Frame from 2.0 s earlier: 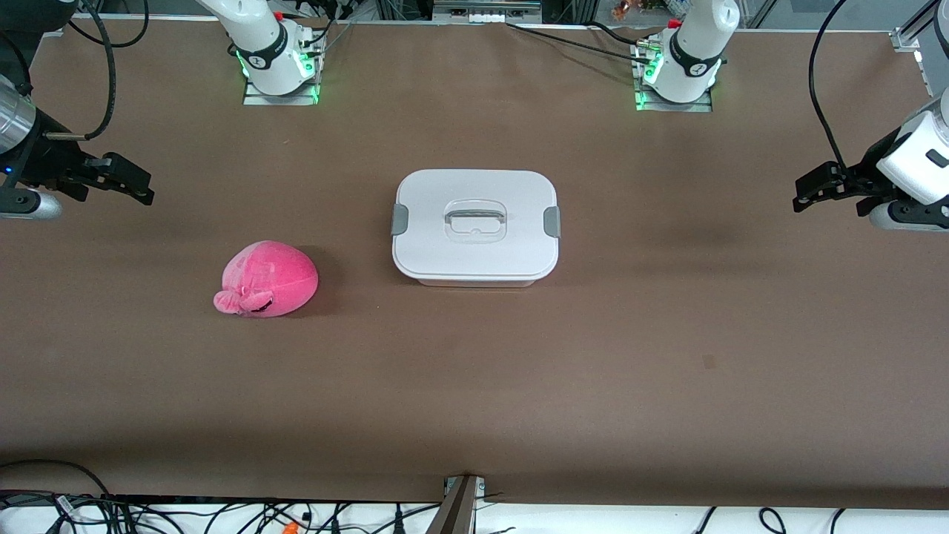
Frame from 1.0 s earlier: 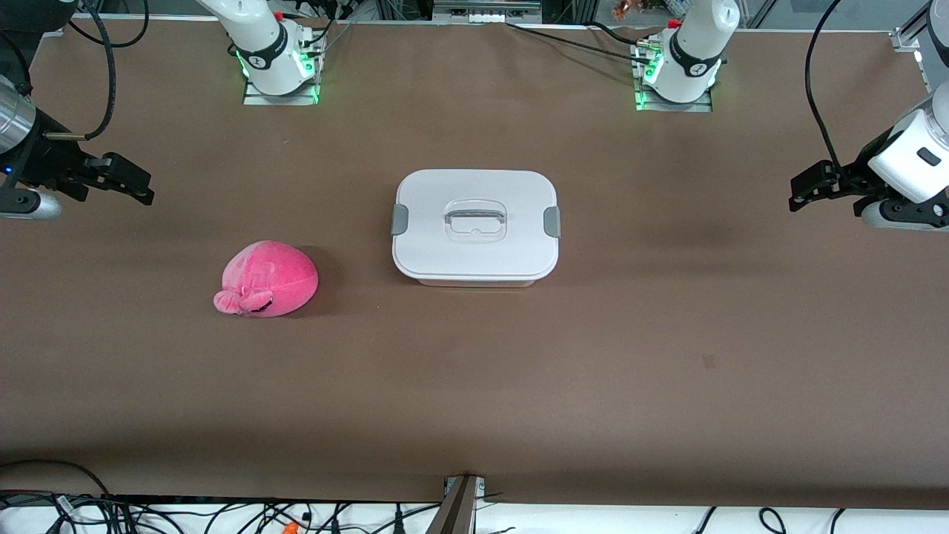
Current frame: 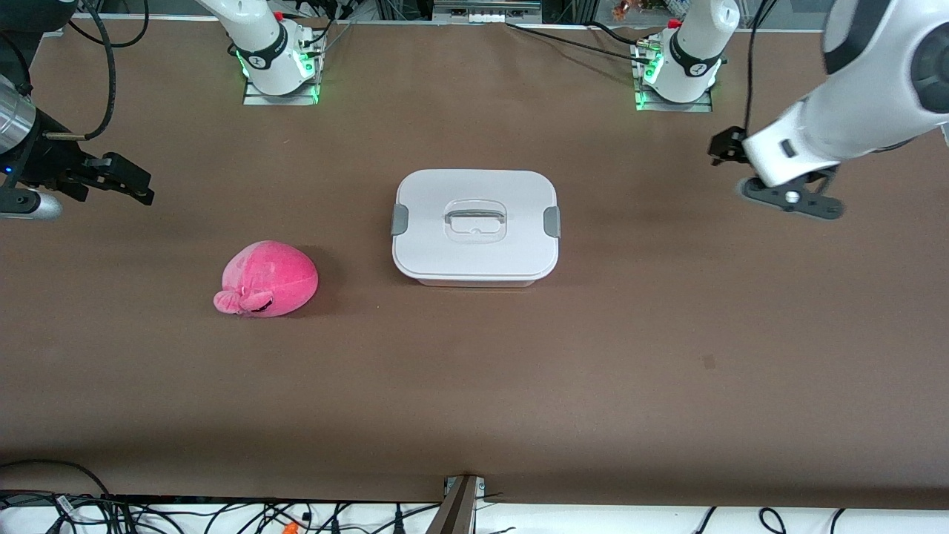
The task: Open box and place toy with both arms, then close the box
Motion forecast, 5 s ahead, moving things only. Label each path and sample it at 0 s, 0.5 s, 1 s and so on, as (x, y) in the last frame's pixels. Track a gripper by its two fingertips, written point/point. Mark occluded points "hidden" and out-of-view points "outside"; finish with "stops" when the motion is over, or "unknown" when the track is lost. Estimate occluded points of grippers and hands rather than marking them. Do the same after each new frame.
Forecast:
white box lid: (476, 224) (476, 224) (476, 224) (476, 224) (476, 224) (521, 217) (596, 204) (672, 192) (754, 217) (801, 248) (812, 249)
robot's left gripper: (717, 160)/(771, 175) (613, 149)/(652, 183) (507, 173)/(529, 215) (485, 199)/(499, 238) (480, 211)/(486, 230) (480, 214)/(481, 217) (531, 191)/(533, 194) (671, 175)/(673, 178) (765, 215)/(768, 218) (806, 247)/(808, 251) (825, 249)/(827, 253)
robot's right gripper: (88, 195)/(148, 199) (88, 195)/(148, 199) (88, 195)/(148, 199) (88, 195)/(148, 199) (88, 195)/(148, 199) (88, 195)/(148, 199) (89, 195)/(149, 199) (113, 220)/(170, 223) (194, 281)/(241, 282) (214, 272)/(258, 272) (223, 273)/(265, 272)

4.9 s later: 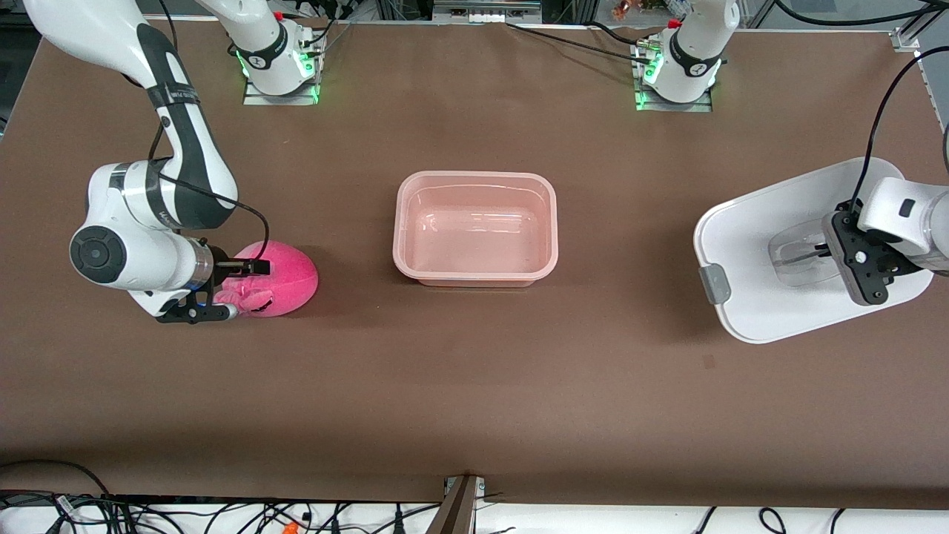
white box lid: (813, 249) (810, 249) (808, 249) (808, 249) (808, 249) (808, 249) (807, 249) (805, 249) (805, 249) (803, 249) (744, 243)
pink plush toy: (268, 279) (272, 280) (278, 281) (304, 279) (393, 237) (436, 222) (449, 228) (451, 240) (476, 242) stops
robot's left gripper: (824, 249)/(826, 252) (822, 249)/(823, 253) (820, 249)/(822, 253) (820, 249)/(822, 253) (819, 249)/(821, 253) (819, 249)/(821, 253) (817, 249)/(819, 253) (817, 249)/(819, 253) (818, 249)/(820, 253) (817, 248)/(818, 252) (760, 242)/(761, 246)
robot's right gripper: (220, 272)/(263, 270) (242, 274)/(265, 272) (260, 280)/(264, 278) (280, 274)/(283, 271) (381, 219)/(383, 215) (443, 194)/(444, 190) (444, 217)/(445, 214) (448, 243)/(449, 238) (481, 259)/(495, 231) (442, 274)/(468, 241) (270, 261)/(325, 234)

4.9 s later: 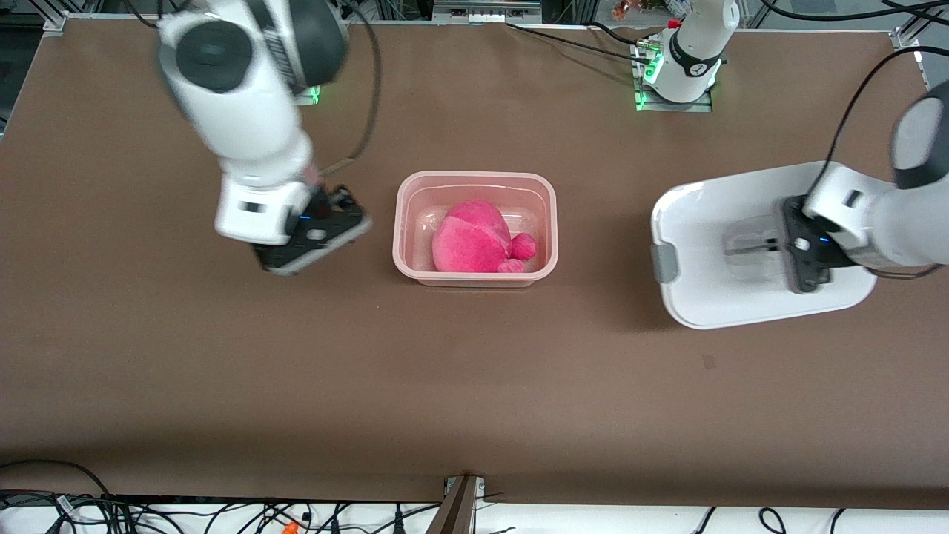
white box lid: (762, 245) (617, 228) (523, 218) (481, 216) (477, 221) stops
robot's left gripper: (777, 244)/(778, 248) (628, 227)/(627, 231) (507, 205)/(507, 208) (487, 210)/(487, 213) (480, 214)/(480, 217) (480, 214)/(480, 217) (480, 217)/(480, 220) (480, 218)/(480, 221) (480, 221)/(480, 224) (484, 216)/(485, 232) (525, 178)/(545, 216)
robot's right gripper: (293, 269)/(345, 240) (134, 204)/(196, 194) (91, 191)/(151, 188) stops

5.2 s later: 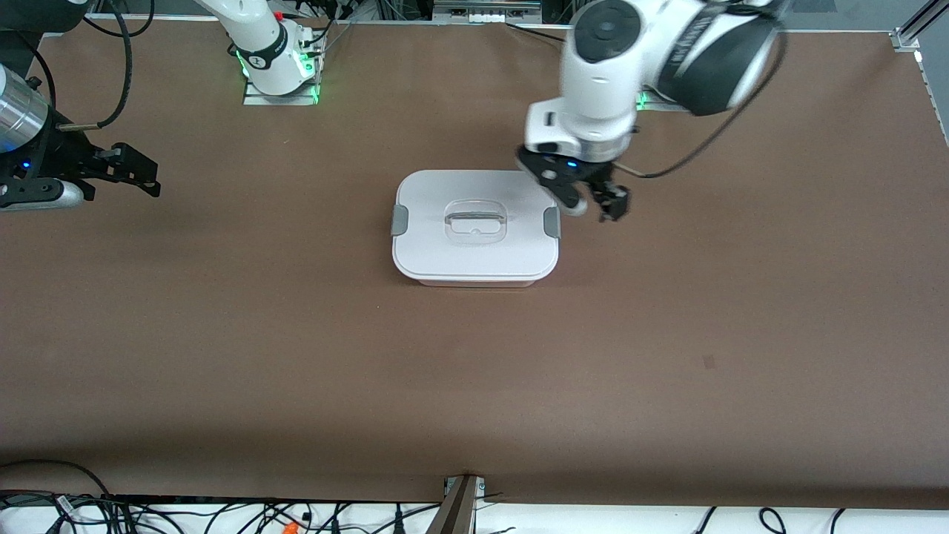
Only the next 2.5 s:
robot's left gripper: (569, 184)/(605, 217) (693, 203)/(753, 228) (793, 221)/(857, 231) (817, 207)/(878, 213) (839, 223)/(898, 223) (805, 213)/(866, 211)

